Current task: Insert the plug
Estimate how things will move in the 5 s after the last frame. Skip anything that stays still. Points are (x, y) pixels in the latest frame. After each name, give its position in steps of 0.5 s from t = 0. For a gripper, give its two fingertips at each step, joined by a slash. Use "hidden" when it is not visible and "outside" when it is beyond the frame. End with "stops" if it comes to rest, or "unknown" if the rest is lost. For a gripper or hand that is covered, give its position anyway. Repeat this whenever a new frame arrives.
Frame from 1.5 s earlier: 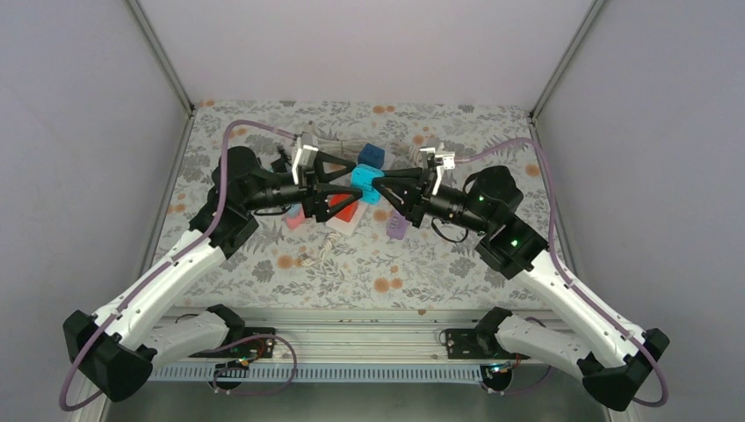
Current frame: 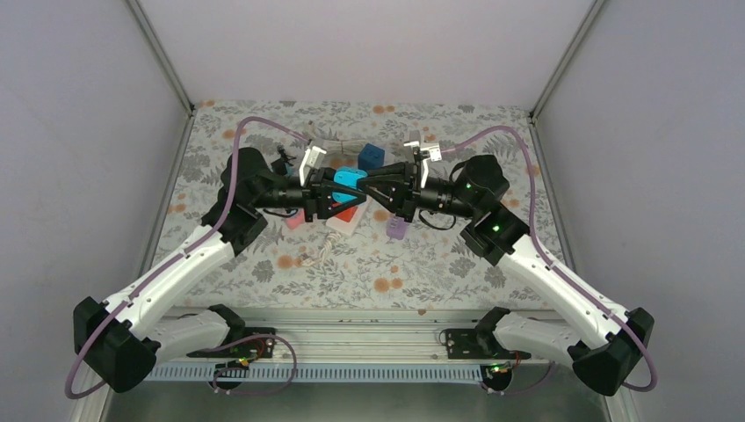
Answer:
cyan plug adapter: (348, 184) (349, 186) (349, 181) (336, 170) hidden hidden hidden (341, 192) stops
robot's left gripper: (366, 189)/(365, 196) (364, 191)/(364, 196) (363, 187)/(364, 191) (339, 178)/(344, 180) (336, 191)/(341, 193) (338, 193)/(343, 195) stops
robot's right gripper: (358, 182)/(359, 178) (359, 185)/(360, 181) (361, 187)/(368, 171) (411, 167)/(436, 163) (415, 186)/(444, 190) (428, 199)/(457, 208) (428, 206)/(456, 215) (427, 205)/(454, 214) stops

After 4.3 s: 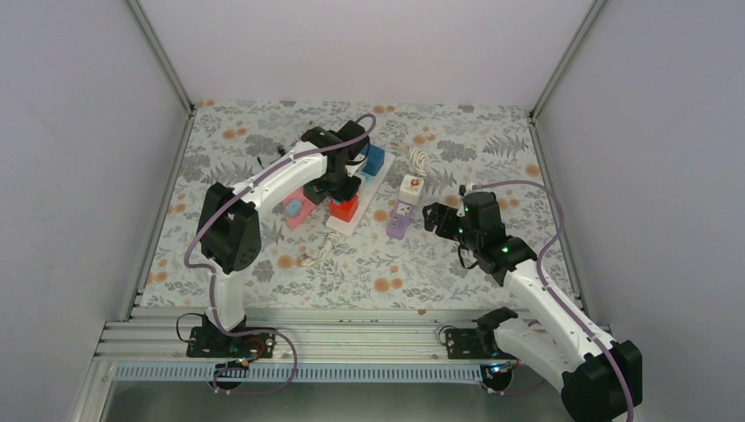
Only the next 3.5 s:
robot's left gripper: (340, 197)/(344, 199) (340, 197)/(345, 200) (340, 200)/(345, 202) (335, 197)/(346, 202) (339, 195)/(343, 197) (338, 195)/(345, 198) (296, 172)/(333, 180) (204, 179)/(249, 181)
robot's right gripper: (425, 209)/(452, 217) (424, 209)/(451, 217) (425, 211)/(452, 219) (425, 212)/(452, 221) (425, 212)/(452, 221) (426, 213)/(453, 222) (435, 199)/(464, 210) (482, 178)/(519, 195)

